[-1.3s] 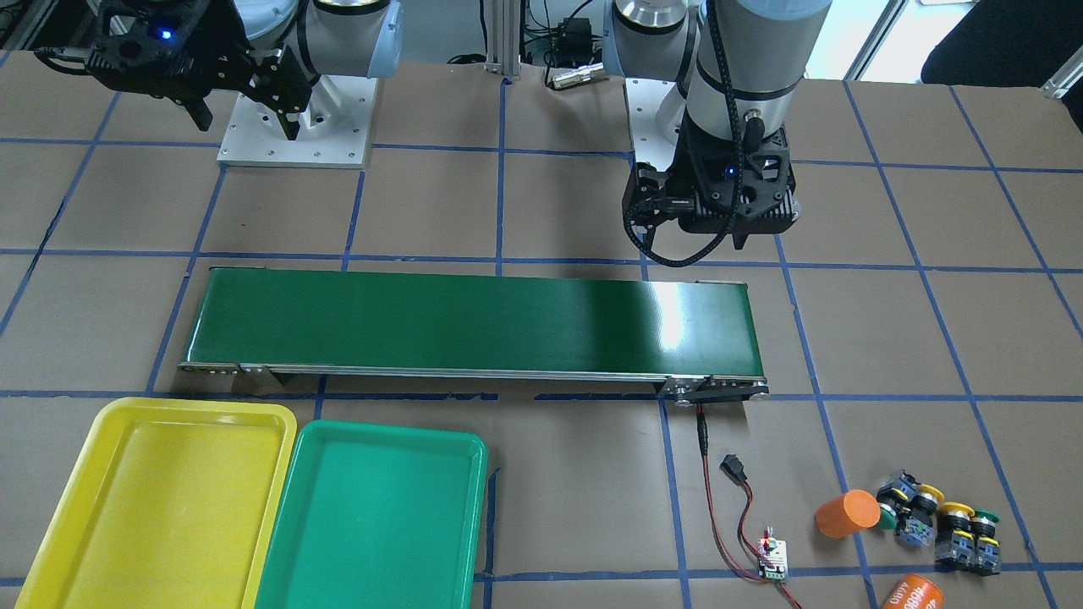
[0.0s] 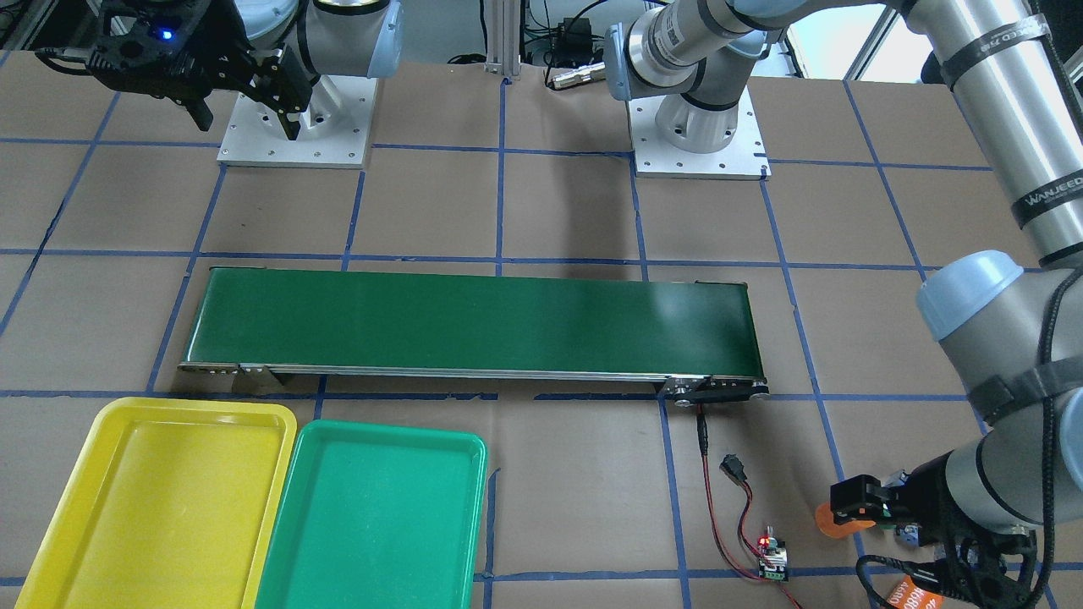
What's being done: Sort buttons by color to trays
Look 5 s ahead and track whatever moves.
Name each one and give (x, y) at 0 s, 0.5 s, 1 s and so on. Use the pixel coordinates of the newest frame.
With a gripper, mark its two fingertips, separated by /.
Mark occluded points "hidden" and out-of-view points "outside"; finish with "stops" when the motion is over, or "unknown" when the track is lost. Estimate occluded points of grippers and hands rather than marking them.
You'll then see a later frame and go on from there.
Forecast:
plain orange cylinder: (846, 513) (842, 511) (839, 509) (824, 488) (784, 426) (744, 363) (709, 316) (682, 300) (658, 288) (638, 285) (620, 285)
robot's left gripper: (915, 535)/(837, 515) (899, 541)/(830, 522) (874, 520)/(813, 507) (848, 492)/(814, 484) (783, 380)/(750, 376) (742, 320)/(710, 316) (721, 316)/(688, 313) (744, 317)/(679, 312) (805, 376)/(731, 371) (867, 464)/(790, 458) (953, 563)/(876, 544)

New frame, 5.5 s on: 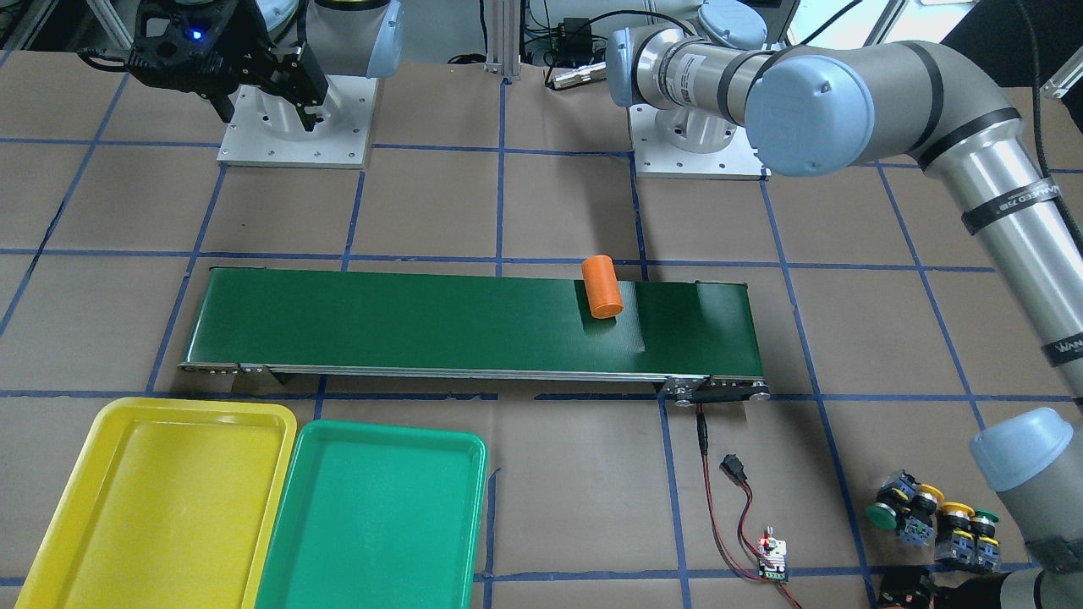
plain orange cylinder: (601, 286) (590, 286) (580, 286) (568, 286) (557, 285) (545, 284) (534, 284) (523, 284) (512, 284) (501, 284) (489, 283)
orange cylinder with white print: (912, 597) (901, 585) (890, 573) (844, 521) (773, 437) (701, 354) (682, 326) (671, 316) (659, 309) (654, 314) (649, 320)
robot's left gripper: outside/(885, 600) outside/(865, 603) outside/(860, 585) (807, 493)/(775, 466) (746, 396)/(721, 364) (708, 374)/(691, 342) (682, 341)/(671, 309) (667, 327)/(658, 296) (668, 332)/(650, 275) (741, 367)/(709, 306) (877, 448)/(821, 397)

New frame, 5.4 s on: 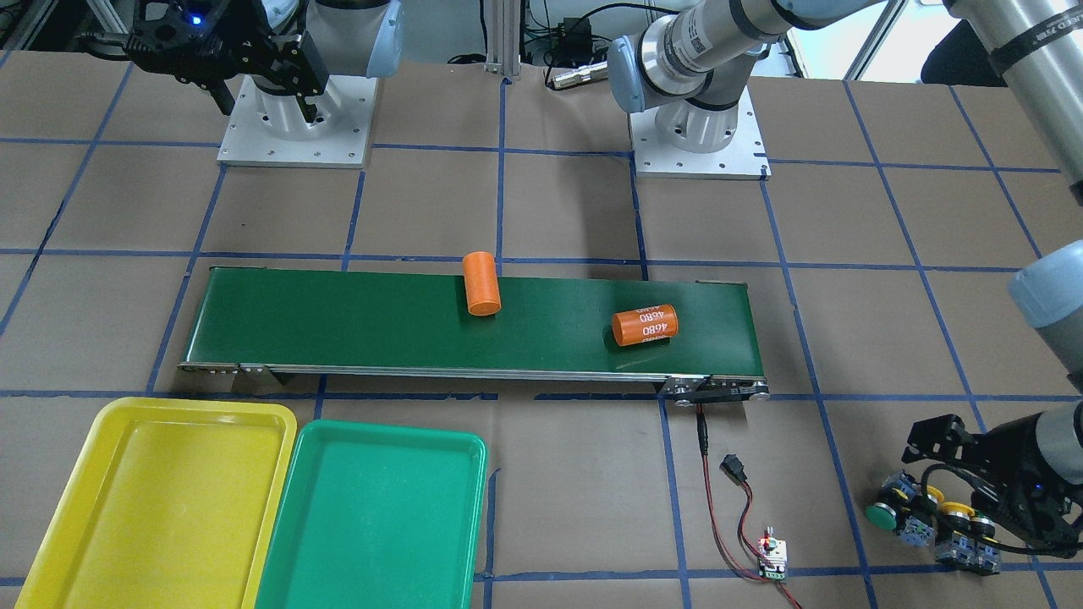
plain orange cylinder: (481, 283) (470, 283) (459, 283) (449, 282) (440, 282) (430, 281) (418, 280) (405, 280) (392, 279) (380, 279) (369, 279)
orange cylinder with white print: (645, 325) (633, 323) (622, 321) (611, 320) (602, 319) (593, 318) (581, 318) (568, 318) (555, 318) (543, 317) (532, 316)
green push button: (892, 501) (892, 501) (892, 501) (891, 501) (889, 500) (887, 499) (850, 462) (791, 402) (731, 342) (687, 321) (660, 323)
robot's left gripper: (965, 498)/(901, 455) (1008, 533)/(940, 501) (962, 519)/(902, 492) (926, 497)/(870, 470) (916, 496)/(863, 469) (903, 493)/(867, 474) (899, 491)/(879, 481) (854, 424)/(834, 416) (750, 324)/(729, 318) (709, 313)/(687, 308) (746, 328)/(686, 316)

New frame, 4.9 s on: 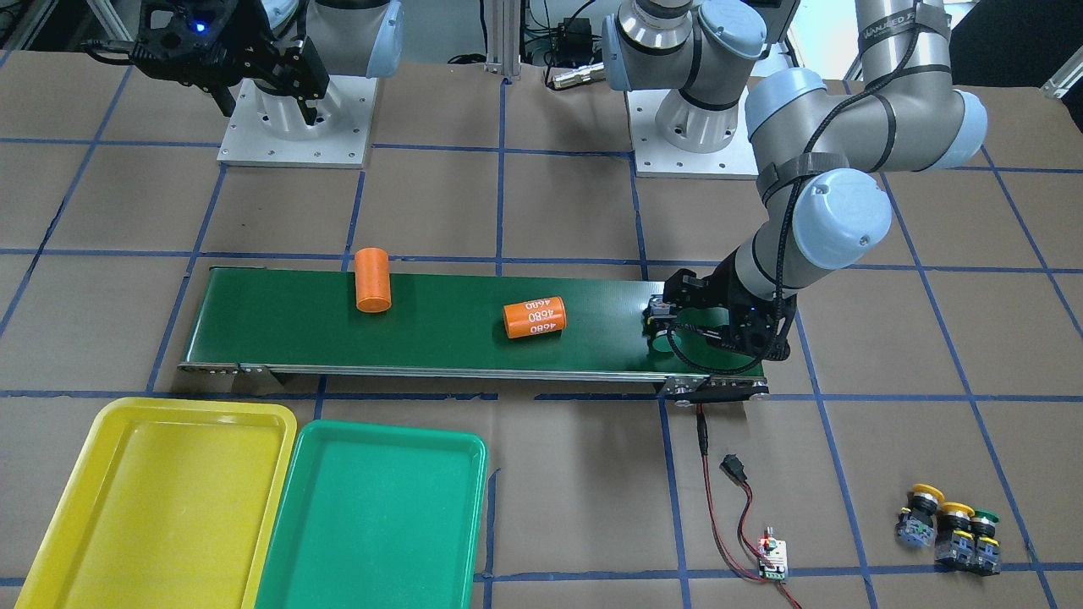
plain orange cylinder: (372, 279) (361, 278) (350, 278) (339, 277) (328, 277) (316, 277) (306, 277) (297, 276) (286, 276) (270, 276) (265, 275)
orange cylinder with white print: (535, 316) (524, 316) (512, 316) (501, 316) (490, 316) (479, 316) (468, 316) (458, 315) (447, 315) (432, 315) (419, 314)
green push button: (663, 323) (652, 323) (641, 323) (630, 323) (619, 323) (609, 323) (599, 323) (590, 322) (579, 321) (562, 321) (551, 321)
robot's left gripper: (726, 321)/(677, 310) (816, 370)/(751, 357) (899, 464)/(835, 437) (939, 539)/(877, 498) (942, 549)/(882, 509) (935, 543)/(876, 504) (926, 532)/(868, 494) (928, 530)/(871, 494) (940, 538)/(881, 501) stops
robot's right gripper: (311, 125)/(236, 116) (311, 125)/(236, 116) (311, 125)/(236, 116) (312, 127)/(238, 119) (303, 151)/(228, 142) (302, 192)/(226, 184) (305, 198)/(230, 190) (311, 199)/(236, 192) (313, 199)/(239, 192) stops

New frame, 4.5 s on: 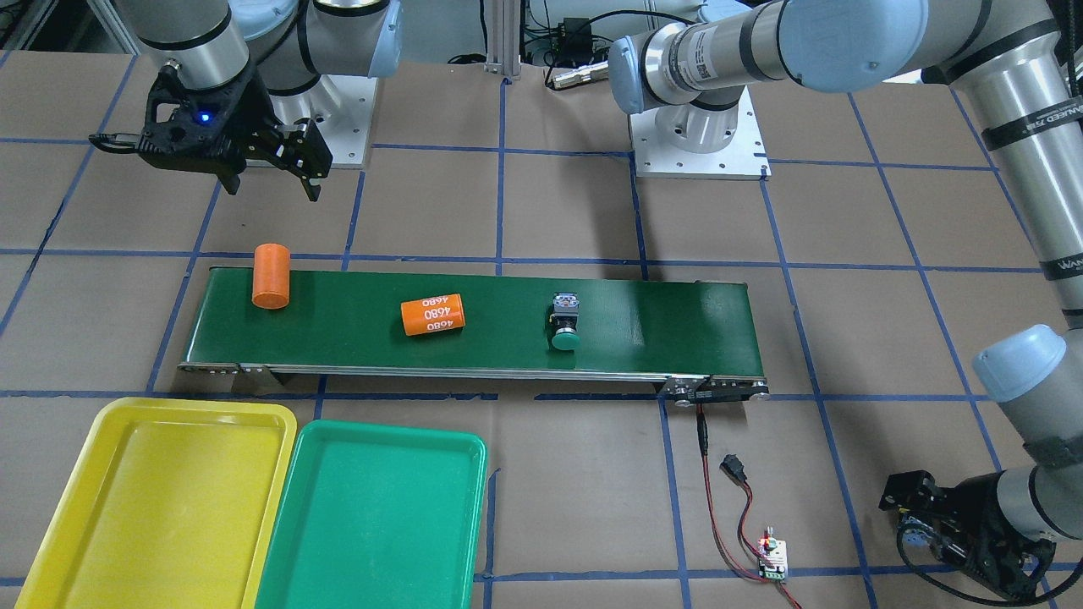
orange cylinder with white print: (433, 315) (421, 314) (408, 313) (395, 313) (381, 313) (369, 312) (356, 312) (345, 311) (336, 311) (324, 311) (308, 311)
green push button: (563, 321) (552, 321) (540, 321) (529, 321) (515, 320) (503, 320) (491, 320) (480, 320) (471, 320) (460, 319) (444, 318)
yellow push button: (919, 514) (919, 514) (912, 507) (851, 439) (743, 354) (715, 341) (691, 331) (671, 323) (662, 322) (651, 321) (637, 321)
robot's left gripper: (942, 541)/(883, 504) (936, 542)/(881, 507) (926, 525)/(900, 510) (855, 450)/(829, 438) (754, 366)/(729, 357) (706, 338)/(681, 333) (716, 339)/(668, 331) (793, 386)/(725, 377) (918, 487)/(849, 468) (967, 538)/(903, 515) (962, 546)/(900, 524)
robot's right gripper: (314, 199)/(240, 192) (320, 198)/(246, 191) (322, 199)/(249, 192) (324, 201)/(250, 194) (329, 214)/(257, 209) (348, 234)/(276, 229) (410, 261)/(340, 257) (445, 281)/(378, 275) (475, 297)/(411, 290) (463, 318)/(401, 309) (461, 326)/(402, 316)

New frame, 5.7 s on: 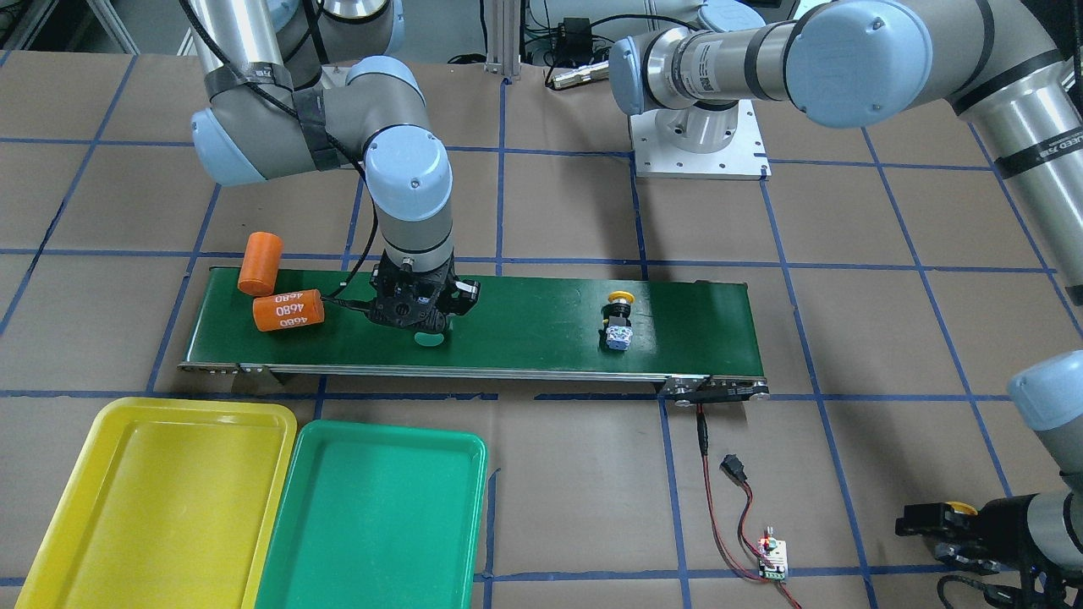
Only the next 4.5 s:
orange cylinder with white print: (288, 310) (274, 310) (260, 310) (247, 310) (234, 310) (222, 309) (210, 308) (198, 308) (167, 329) (136, 351)
green push button: (430, 318) (386, 366) (355, 427) (350, 489) (360, 505) stops
yellow push button: (618, 321) (605, 320) (593, 320) (582, 320) (569, 320) (558, 319) (546, 319) (535, 318) (524, 318) (514, 318)
yellow push button: (954, 535) (939, 527) (929, 523) (929, 523) (929, 523) (865, 455) (799, 383) (732, 312) (715, 320) (699, 329)
robot's left gripper: (958, 551)/(898, 529) (919, 536)/(865, 519) (926, 527)/(872, 514) (961, 540)/(901, 527) (947, 544)/(889, 532) (909, 516)/(884, 511) (828, 407)/(803, 402) (738, 332)/(713, 327) (717, 343)/(692, 339) (721, 342)/(673, 336)
robot's right gripper: (441, 320)/(415, 315) (418, 358)/(389, 352) (371, 440)/(341, 433) (363, 482)/(332, 475) (369, 493)/(316, 478) (362, 426)/(290, 406) (352, 332)/(276, 312) (355, 307)/(280, 286) (358, 301)/(284, 280) (363, 299)/(290, 279)

